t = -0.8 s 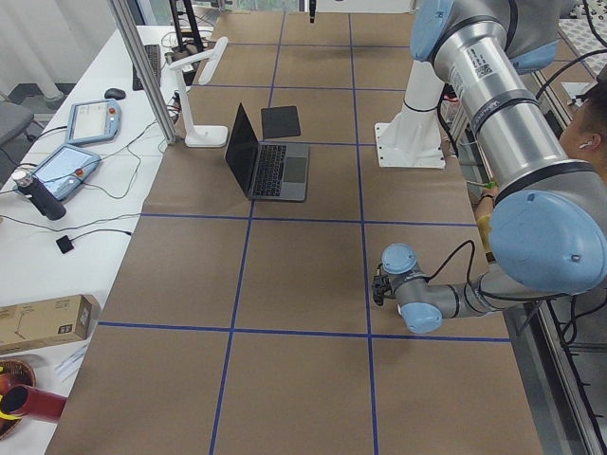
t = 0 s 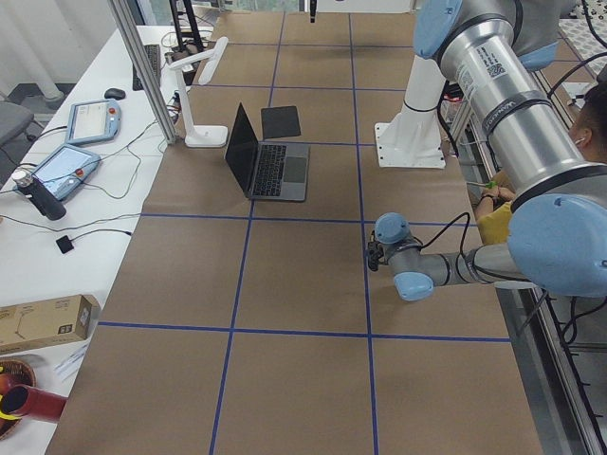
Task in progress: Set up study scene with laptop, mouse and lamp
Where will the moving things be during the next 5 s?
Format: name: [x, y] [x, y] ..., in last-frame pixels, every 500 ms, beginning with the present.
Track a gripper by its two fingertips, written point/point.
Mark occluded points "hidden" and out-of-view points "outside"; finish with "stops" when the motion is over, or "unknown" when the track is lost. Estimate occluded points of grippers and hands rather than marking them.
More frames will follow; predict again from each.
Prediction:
white computer mouse: hidden hidden [359, 197] [333, 154] [315, 140] [297, 125] [283, 117] [279, 123] stops
robot's left gripper: [414, 282]/[413, 264] [390, 247]/[389, 231] [361, 208]/[360, 194] [336, 167]/[335, 155] [313, 139]/[312, 129] [297, 124]/[296, 115] [285, 125]/[284, 116] [280, 127]/[280, 118] [280, 125]/[280, 112] [284, 127]/[285, 112] [289, 146]/[294, 129]
robot's right gripper: [313, 28]/[313, 20] [316, 26]/[316, 19] [318, 21]/[317, 14] [314, 13]/[314, 6] stops

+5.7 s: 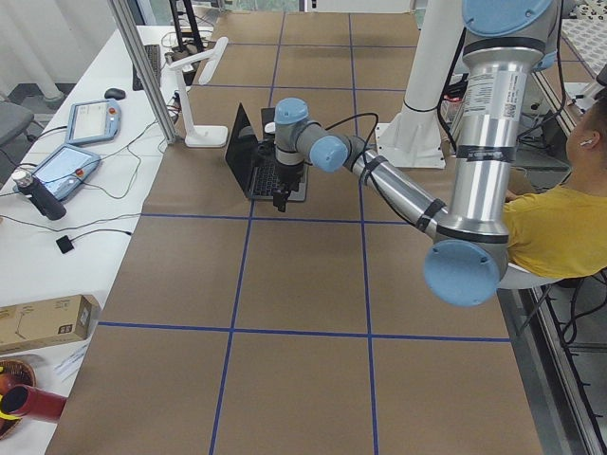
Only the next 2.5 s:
robot's left gripper: [282, 212]/[294, 193] [284, 288]/[296, 261] [299, 315]/[308, 283] stops

